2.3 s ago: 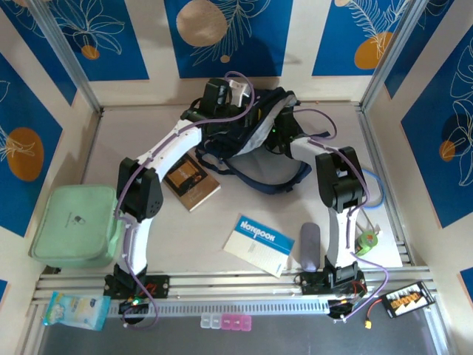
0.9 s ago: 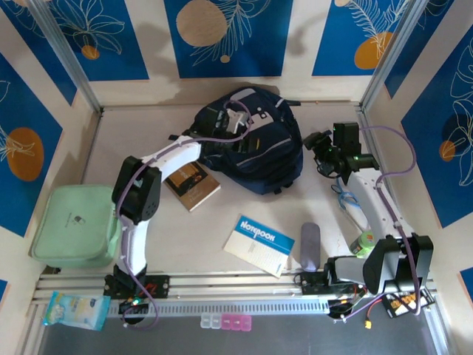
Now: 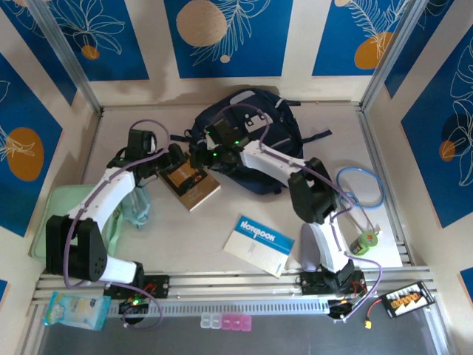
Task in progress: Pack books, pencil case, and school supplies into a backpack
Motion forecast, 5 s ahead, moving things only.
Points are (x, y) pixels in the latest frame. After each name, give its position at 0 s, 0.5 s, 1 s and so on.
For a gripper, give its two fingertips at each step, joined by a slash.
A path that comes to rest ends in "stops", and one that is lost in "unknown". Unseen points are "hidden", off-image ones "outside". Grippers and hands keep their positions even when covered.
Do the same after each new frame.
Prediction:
brown book: (189, 182) (190, 183) (206, 197) (207, 197) (207, 197) (210, 195) (213, 192) (214, 192) (205, 169) (211, 124) (214, 110)
left gripper: (186, 158)/(178, 169) (178, 153)/(171, 164) (194, 178)/(172, 193) (197, 187)/(179, 199) (199, 197)/(186, 205) (202, 192)/(191, 200) (205, 187)/(195, 196) (204, 189)/(197, 195) (197, 175)/(193, 177) (203, 129)/(200, 132) (207, 116)/(203, 120)
right gripper: (191, 158)/(194, 167) (192, 172)/(196, 179) (207, 191)/(211, 197) (212, 188)/(217, 193) (217, 185)/(223, 188) (219, 183)/(225, 187) (221, 182)/(227, 185) (221, 181)/(227, 185) (222, 153)/(230, 167) (244, 138)/(253, 153) (234, 125)/(237, 143)

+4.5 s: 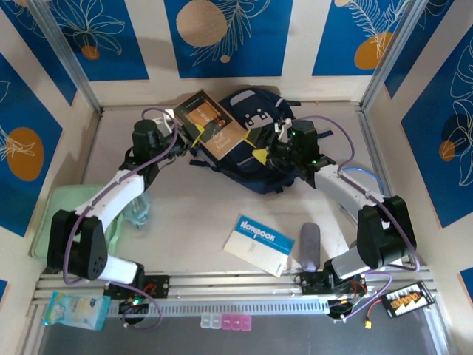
brown book: (211, 124) (214, 110) (215, 106) (216, 107) (221, 116) (253, 123) (304, 134) (322, 153) (327, 154) (330, 154) (304, 154)
left gripper: (203, 129)/(200, 132) (207, 116)/(203, 120) (208, 112)/(205, 116) (209, 112)/(205, 117) (211, 119)/(206, 129) (228, 131)/(221, 145) (261, 149)/(252, 162) (273, 166)/(263, 177) (267, 167)/(260, 173) (263, 151)/(260, 154) (263, 131)/(261, 134)
right gripper: (244, 138)/(253, 153) (234, 125)/(237, 143) (228, 118)/(230, 140) (235, 114)/(237, 131) (238, 120)/(241, 127) (266, 130)/(268, 134) (310, 143)/(312, 147) (324, 158)/(327, 162) (329, 160)/(331, 164) (332, 162)/(335, 166) (310, 160)/(313, 164)

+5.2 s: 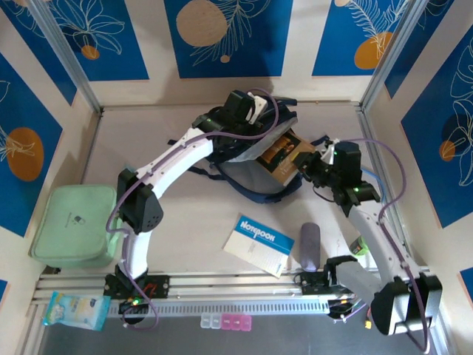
navy blue backpack: (249, 148) (248, 148) (248, 147) (245, 146) (243, 145) (241, 143) (238, 141) stops
brown book: (285, 156) (262, 147) hidden hidden hidden hidden hidden hidden hidden hidden hidden
blue and white notebook: (259, 246) (259, 246) (259, 246) (259, 246) (259, 246) (259, 246) (259, 246) (259, 246) (249, 233) (240, 220) (236, 212)
left gripper: (263, 131)/(261, 134) (261, 126)/(259, 129) (255, 128)/(253, 132) (252, 125)/(250, 128) (252, 122)/(250, 126) (253, 135)/(250, 141) (252, 144)/(244, 154) (212, 134)/(204, 146) (204, 134)/(196, 146) (198, 145)/(187, 157) (201, 174)/(182, 188)
right gripper: (293, 160)/(296, 163) (270, 152)/(272, 155) (258, 142)/(260, 145) (251, 137)/(254, 145) (261, 137)/(265, 154) (279, 149)/(286, 167) (272, 165)/(281, 176) (234, 218)/(238, 226) (221, 211)/(225, 218) (213, 200)/(217, 207) (221, 199)/(224, 205)

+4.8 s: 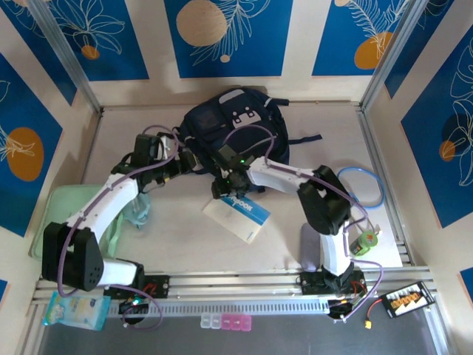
blue and white notebook: (236, 212) (236, 212) (231, 219) (231, 219) (231, 219) (231, 219) (232, 217) (232, 216) (230, 216) (210, 181) (219, 136)
left gripper: (197, 160)/(182, 173) (208, 194)/(183, 210) (212, 202)/(191, 218) (209, 211)/(196, 223) (212, 215)/(202, 223) (213, 214)/(204, 221) (218, 207)/(208, 215) (220, 201)/(211, 209) (214, 205)/(209, 209) (197, 175)/(194, 179) (203, 132)/(200, 136)
right gripper: (213, 191)/(216, 197) (234, 211)/(237, 217) (228, 222)/(231, 229) (222, 203)/(226, 209) (225, 203)/(229, 209) (225, 203)/(229, 209) (226, 202)/(229, 208) (226, 202)/(230, 208) (224, 202)/(229, 208) (239, 172)/(252, 181) (244, 150)/(250, 164)

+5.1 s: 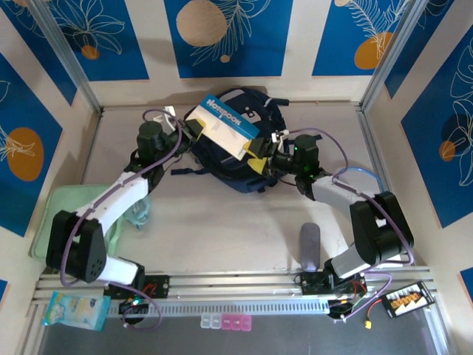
navy blue backpack: (236, 138) (236, 138) (236, 138) (236, 138) (236, 138) (236, 138) (237, 139) (239, 143) (239, 147) (241, 153) (242, 155)
blue and white notebook: (222, 127) (224, 124) (232, 123) (249, 125) (279, 137) (311, 152) (312, 155) (317, 158) (289, 162) (260, 155) (247, 150)
left gripper: (205, 124)/(202, 127) (207, 121)/(203, 124) (211, 120)/(207, 126) (221, 123)/(215, 135) (243, 138)/(234, 153) (265, 159)/(254, 171) (258, 160)/(252, 167) (257, 141)/(254, 145) (255, 136)/(252, 140) (252, 134)/(250, 137) (250, 131)/(248, 134)
right gripper: (244, 146)/(248, 162) (243, 135)/(248, 151) (248, 130)/(253, 143) (262, 132)/(265, 139) (287, 144)/(290, 148) (314, 159)/(316, 163) (315, 162)/(317, 166) (319, 166)/(321, 170) (293, 167)/(295, 170) (269, 162)/(271, 166) (255, 155)/(258, 161)

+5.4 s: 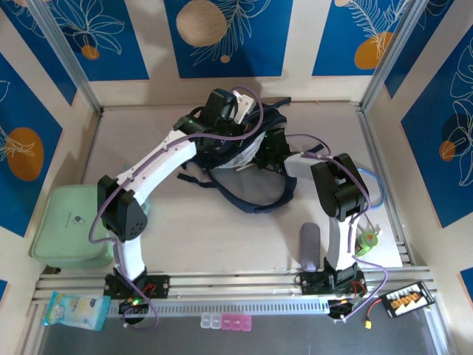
navy blue backpack: (242, 155) (242, 155) (243, 155) (243, 155) (243, 155) (243, 154) (240, 151) (226, 144) (229, 144) (232, 145) (234, 146)
left gripper: (248, 128)/(245, 132) (246, 129)/(244, 132) (249, 134)/(245, 139) (254, 146)/(244, 157) (201, 153)/(186, 168) (200, 157)/(188, 167) (198, 160)/(189, 168) (195, 168)/(188, 176) (201, 168)/(193, 178) (207, 168)/(197, 179) (211, 169)/(200, 180)
right gripper: (246, 149)/(249, 157) (252, 149)/(256, 167) (273, 161)/(280, 181) (293, 167)/(302, 182) (277, 177)/(287, 189) (274, 188)/(282, 198) (272, 179)/(279, 189) (269, 151)/(275, 158) (248, 162)/(254, 170) (228, 173)/(233, 182) (215, 180)/(220, 189)

